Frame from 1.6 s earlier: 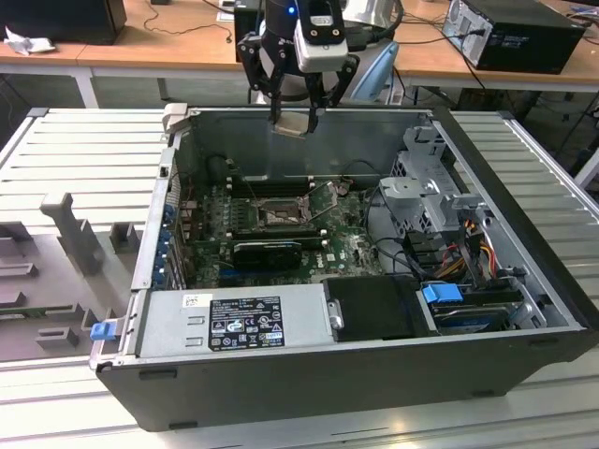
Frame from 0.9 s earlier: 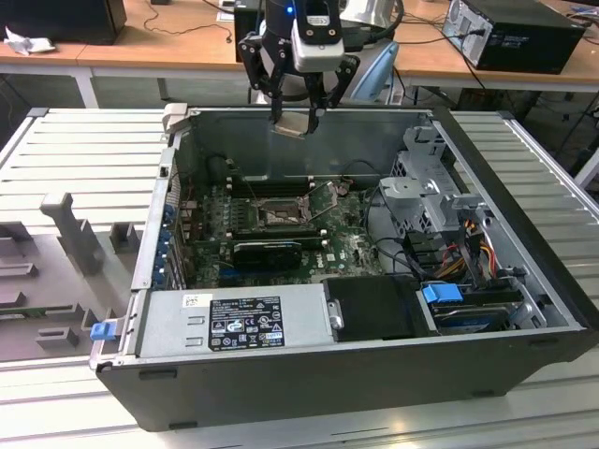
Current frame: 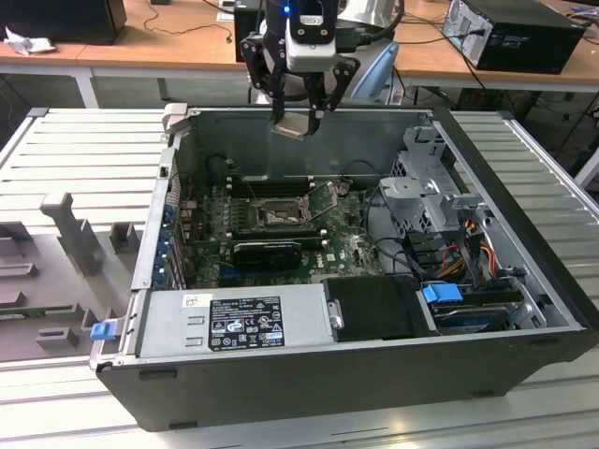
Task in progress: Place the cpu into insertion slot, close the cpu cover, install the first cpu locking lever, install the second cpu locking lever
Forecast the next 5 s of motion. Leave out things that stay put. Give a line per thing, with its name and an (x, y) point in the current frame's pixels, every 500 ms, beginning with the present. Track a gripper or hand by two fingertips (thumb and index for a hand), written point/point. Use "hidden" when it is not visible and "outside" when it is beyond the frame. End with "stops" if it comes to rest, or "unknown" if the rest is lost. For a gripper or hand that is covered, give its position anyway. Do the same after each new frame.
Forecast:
gripper: (310, 132)/(281, 122) (310, 133)/(282, 122) (310, 135)/(284, 123) (310, 136)/(285, 123) (310, 137)/(286, 123) (310, 138)/(287, 124) (310, 140)/(289, 124) (309, 141)/(290, 125) stops

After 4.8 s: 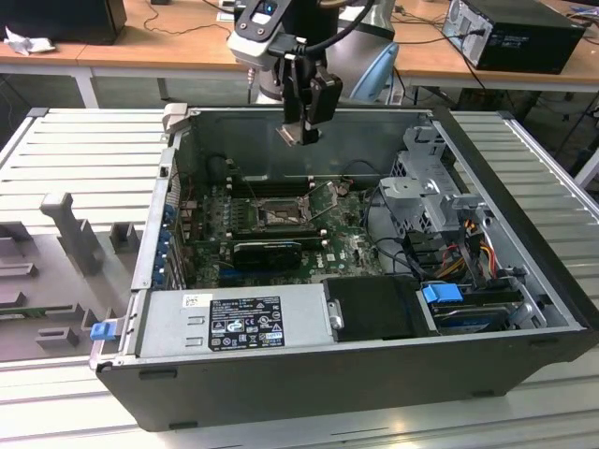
silver CPU chip: (299, 133) (299, 135) (299, 136) (299, 139) (297, 147) (296, 153) (294, 157) (293, 160) (292, 164) (291, 168) (290, 173)
gripper: (307, 144)/(293, 126) (306, 144)/(295, 127) (305, 146)/(295, 128) (302, 150)/(295, 131) (299, 159)/(294, 140) (297, 165)/(293, 145) (296, 168)/(291, 149) (295, 171)/(290, 152) (293, 176)/(289, 157) (293, 180)/(289, 161) (292, 183)/(288, 164)

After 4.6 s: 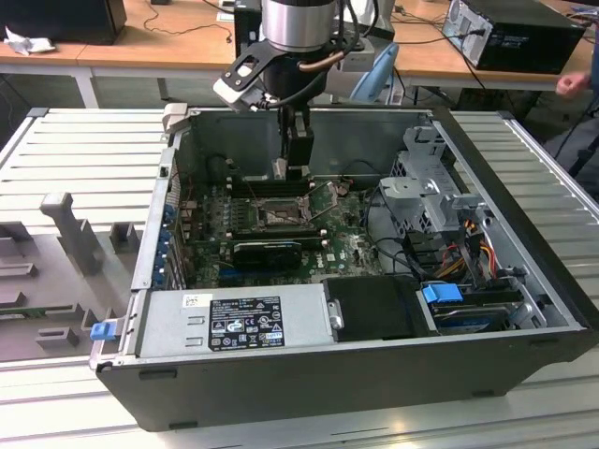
silver CPU chip: (291, 169) (290, 173) (290, 178) (289, 182) (288, 185) (288, 188) stops
human hand on the left: (559, 89)/(563, 95) outside outside outside outside outside (223, 28)/(219, 35) (210, 28)/(200, 33) (212, 21)/(202, 17) (219, 25)/(210, 17) (229, 35)/(221, 27)
gripper: (293, 181)/(289, 162) (292, 184)/(288, 166) (291, 189)/(287, 170) (289, 194)/(286, 175) (289, 197)/(285, 178) stops

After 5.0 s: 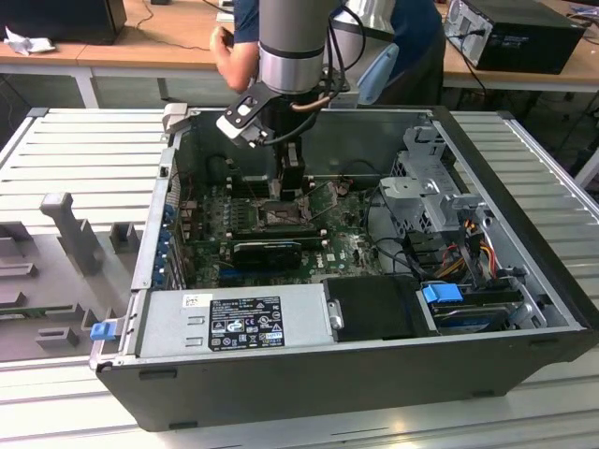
silver CPU chip: (285, 190) (284, 193) (282, 195) (282, 199) (282, 202) (282, 205) (282, 206) stops
gripper: (287, 200)/(284, 182) (285, 200)/(282, 182) (284, 204)/(281, 185) (282, 209)/(280, 191) (282, 212)/(280, 194) (282, 215)/(280, 197) (281, 218)/(280, 200) (281, 219)/(280, 201) stops

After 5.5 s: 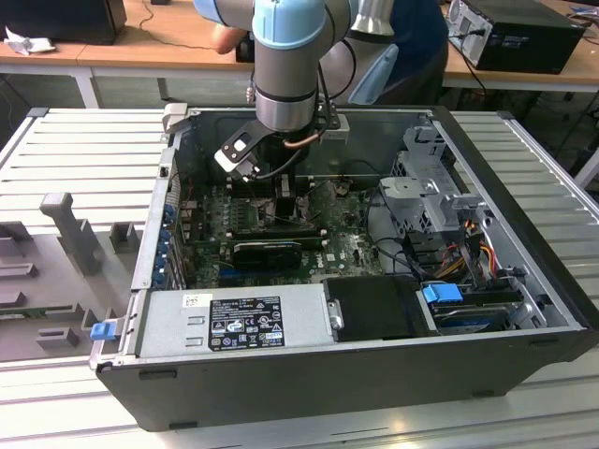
human hand on the left: outside outside outside outside (488, 106)/(490, 112) (498, 112)/(501, 119) outside outside outside outside outside
gripper: (282, 223)/(280, 205) (282, 223)/(280, 205) (282, 224)/(280, 205) (282, 226)/(280, 202) (282, 225)/(280, 201) (282, 220)/(280, 196) (282, 216)/(280, 196) (282, 211)/(281, 200) (282, 203)/(282, 203) stops

